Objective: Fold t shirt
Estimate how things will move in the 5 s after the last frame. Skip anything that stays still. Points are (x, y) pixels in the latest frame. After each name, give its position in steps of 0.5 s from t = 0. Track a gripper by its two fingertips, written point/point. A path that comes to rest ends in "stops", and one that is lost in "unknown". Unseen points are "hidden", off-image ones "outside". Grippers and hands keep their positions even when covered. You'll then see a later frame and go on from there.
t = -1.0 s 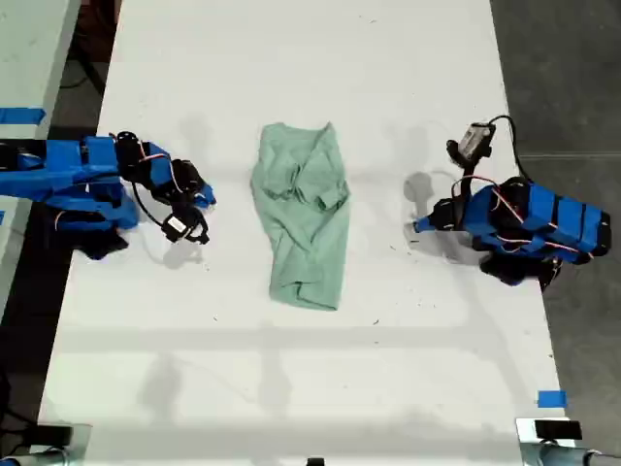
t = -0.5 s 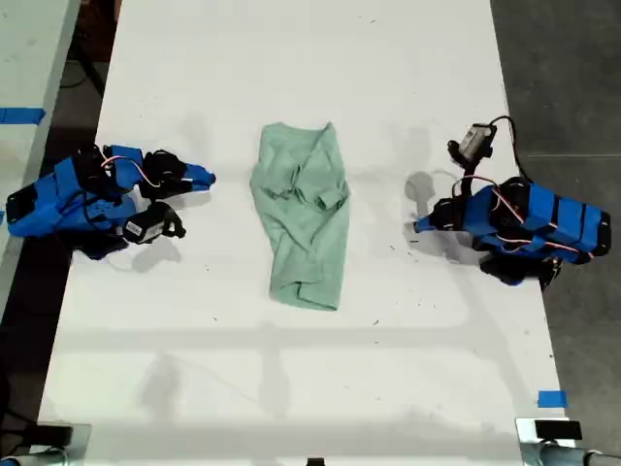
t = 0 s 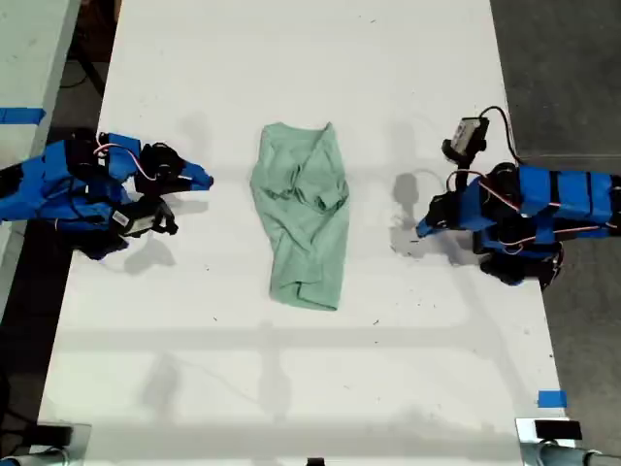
green t-shirt: (303, 210) (303, 210) (303, 210) (303, 210) (303, 210) (303, 210) (301, 205) (298, 190) (295, 177) (292, 170) (290, 169)
robot's left gripper: (208, 186)/(208, 186) (252, 212)/(264, 209) (275, 252)/(290, 252) (284, 261)/(285, 261) (286, 262)/(287, 262) (286, 262)/(286, 262) (292, 258)/(292, 258) (290, 196)/(290, 196) (262, 150)/(262, 150) (258, 155)/(260, 154) (244, 135)/(264, 123)
robot's right gripper: (427, 231)/(426, 231) (361, 265)/(344, 268) (354, 282)/(337, 285) (358, 287)/(340, 290) (351, 296)/(336, 299) (344, 296)/(340, 297) (349, 281)/(347, 281) (322, 201)/(320, 201) (325, 134)/(323, 134) (330, 130)/(328, 130) (350, 122)/(324, 121)

